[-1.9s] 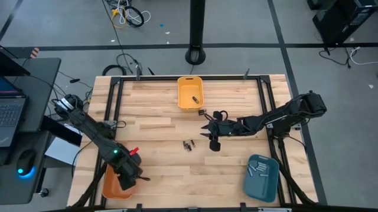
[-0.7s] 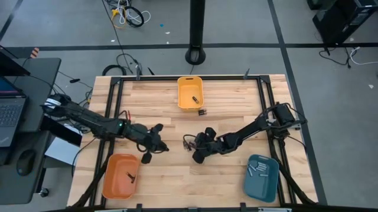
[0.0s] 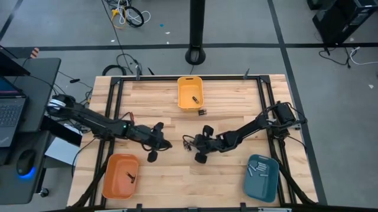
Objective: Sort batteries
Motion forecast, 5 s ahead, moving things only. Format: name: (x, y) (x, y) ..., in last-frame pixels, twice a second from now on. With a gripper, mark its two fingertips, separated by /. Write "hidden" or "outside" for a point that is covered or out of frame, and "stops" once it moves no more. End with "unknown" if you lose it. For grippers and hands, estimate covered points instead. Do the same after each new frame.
robot's left gripper: (172, 147)/(172, 147) (179, 147)/(179, 150) (183, 141)/(183, 148) (184, 143)/(184, 150) (185, 145)/(185, 150) (185, 146)/(185, 148) (184, 147)/(184, 152) (184, 148)/(184, 150) (183, 149)/(183, 150) (158, 152)/(157, 153) (127, 170)/(127, 171)
robot's right gripper: (194, 144)/(195, 143) (194, 145)/(194, 144) (191, 147)/(191, 145) (187, 148)/(187, 147) (186, 148)/(186, 146) (185, 148)/(186, 146) (185, 148)/(185, 147) (185, 148)/(185, 147) (184, 150)/(184, 147) (188, 146)/(189, 138) (190, 143)/(192, 136)

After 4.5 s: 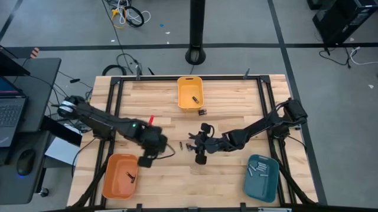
thick black battery: (203, 114) (203, 114) (203, 114) (203, 114) (203, 114) (203, 114) (203, 114) (201, 117) (197, 119) (190, 97) hidden
robot's left gripper: (158, 152)/(157, 153) (127, 170)/(127, 171) (122, 170)/(123, 171) (122, 165)/(123, 171) (138, 162)/(138, 162) (161, 153)/(161, 153) (167, 149)/(167, 149) (167, 146)/(167, 146) stops
robot's right gripper: (188, 146)/(189, 138) (190, 143)/(192, 136) (189, 140)/(191, 133) (190, 141)/(191, 134) (207, 123)/(210, 117) (205, 119)/(207, 114) (203, 117)/(205, 110) (204, 121)/(204, 118) (202, 126)/(202, 124) (191, 98)/(191, 96) (192, 94)/(192, 93)

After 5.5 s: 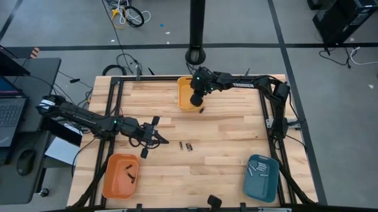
robot's left gripper: (169, 143)/(169, 143) (172, 141)/(172, 141) (176, 145)/(176, 146) (180, 145)/(178, 147) (182, 142)/(178, 145) (179, 146)/(178, 147) (178, 146)/(177, 147) (169, 145)/(169, 146) (143, 156)/(143, 157) (125, 171)/(125, 171) (125, 169)/(125, 170)
robot's right gripper: (194, 94)/(194, 93) (203, 100)/(203, 100) (207, 128)/(207, 128) (208, 137)/(208, 136) (209, 140)/(209, 139) stops

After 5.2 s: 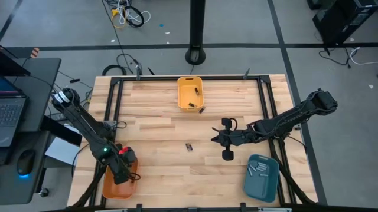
black and copper battery: (190, 147) (190, 147) (190, 147) (190, 147) (190, 147) hidden hidden hidden (200, 149) (205, 150) (210, 151)
robot's left gripper: (124, 167)/(125, 170) (128, 166)/(128, 169) (158, 148)/(158, 148) (178, 139)/(178, 139) (188, 141)/(187, 142) (189, 143)/(186, 146) (188, 144)/(185, 148) (186, 147)/(185, 148) (182, 149)/(181, 149) (170, 149)/(169, 150) (148, 161)/(148, 162)

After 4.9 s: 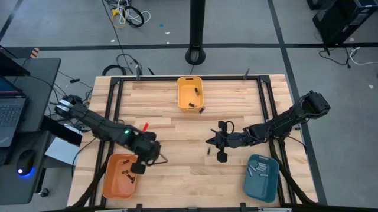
black and copper battery: (209, 151) (214, 152) (220, 153) (226, 155) (232, 156) (239, 158) (245, 159) (247, 160) stops
thick black battery: (202, 110) (202, 110) (202, 110) (202, 110) (202, 110) (202, 110) (202, 110) (202, 111) (202, 117) (203, 124) hidden
robot's left gripper: (151, 158)/(151, 158) (135, 169)/(135, 169) (130, 168)/(130, 169) (128, 167)/(129, 169) (127, 169)/(128, 172) (147, 158)/(147, 158) (154, 149)/(154, 149) stops
robot's right gripper: (206, 142)/(206, 142) (204, 140)/(204, 139) (203, 136)/(203, 136) (202, 133)/(202, 133) (202, 132)/(202, 132) (206, 113)/(207, 112) (201, 117)/(206, 109) (199, 113)/(206, 104) (198, 114)/(203, 108) (200, 126)/(203, 118) (192, 114)/(196, 106)

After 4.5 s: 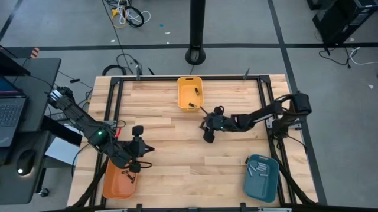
thick black battery: (203, 124) hidden hidden hidden hidden (195, 90) stops
robot's left gripper: (154, 149)/(154, 149) (155, 149)/(155, 149) (155, 149)/(155, 149) (156, 149)/(156, 150) (156, 152)/(156, 152) (157, 154)/(157, 154) (161, 157)/(161, 157) (168, 153)/(168, 153) stops
robot's right gripper: (200, 126)/(203, 118) (192, 114)/(196, 106) (188, 99)/(192, 92) (187, 98)/(192, 90) (187, 96)/(190, 88) (190, 101)/(191, 101) (197, 118)/(197, 118) (226, 142)/(226, 142) (241, 154)/(241, 153) (247, 157)/(247, 157) (250, 158)/(250, 158)

